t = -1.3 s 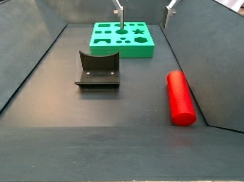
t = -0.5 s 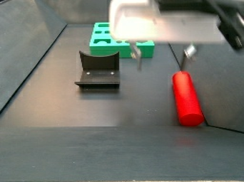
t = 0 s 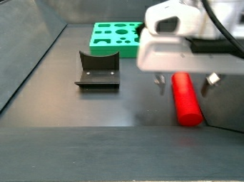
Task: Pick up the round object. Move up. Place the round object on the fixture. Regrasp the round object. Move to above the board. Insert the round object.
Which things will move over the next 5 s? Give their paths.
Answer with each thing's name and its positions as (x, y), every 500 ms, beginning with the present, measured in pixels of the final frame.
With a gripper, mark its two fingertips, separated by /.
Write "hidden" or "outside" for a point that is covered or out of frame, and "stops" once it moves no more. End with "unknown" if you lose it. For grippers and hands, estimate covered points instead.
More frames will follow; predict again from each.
red cylinder: (186, 98) (186, 98) (185, 98) (185, 98) (179, 98) (177, 98) (179, 94) (182, 86) (186, 75) (192, 61) (195, 42)
gripper: (163, 93)/(200, 94) (162, 104)/(198, 105) (161, 109)/(195, 110) (161, 110)/(194, 111) (167, 110)/(182, 110) (169, 112)/(184, 113) (169, 109)/(185, 110) (173, 99)/(190, 101) (175, 90)/(193, 91) (180, 77)/(199, 79) (188, 58)/(209, 60)

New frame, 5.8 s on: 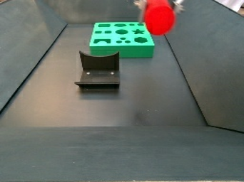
red cylinder: (157, 5) (135, 1) (121, 3) (109, 11) (100, 17) (100, 33) (100, 49) (99, 55) stops
gripper: (145, 22)/(163, 24) (125, 11)/(142, 13) (112, 17)/(128, 19) (101, 24)/(117, 24) (90, 23)/(106, 23) (92, 41)/(106, 41) (93, 64)/(106, 64) (92, 70)/(104, 70) (83, 66)/(111, 65) (79, 46)/(110, 45) (75, 24)/(107, 22)

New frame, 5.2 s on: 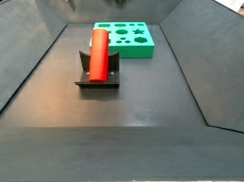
red cylinder: (99, 55) (99, 55) (99, 55) (99, 55) (99, 55) (99, 55) (99, 55) (99, 55) (98, 54) (97, 48) (91, 27)
gripper: (75, 8)/(107, 6) outside outside outside outside outside outside (84, 24)/(113, 22) (86, 43)/(113, 41) (91, 39)/(103, 39) (86, 18)/(99, 18)

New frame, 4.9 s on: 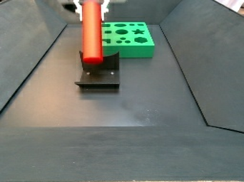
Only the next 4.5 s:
red cylinder: (92, 32) (88, 11) (85, 1) hidden hidden hidden (127, 0) (126, 3) (124, 8) (121, 13)
gripper: (87, 22)/(100, 21) outside outside outside outside outside outside outside outside outside

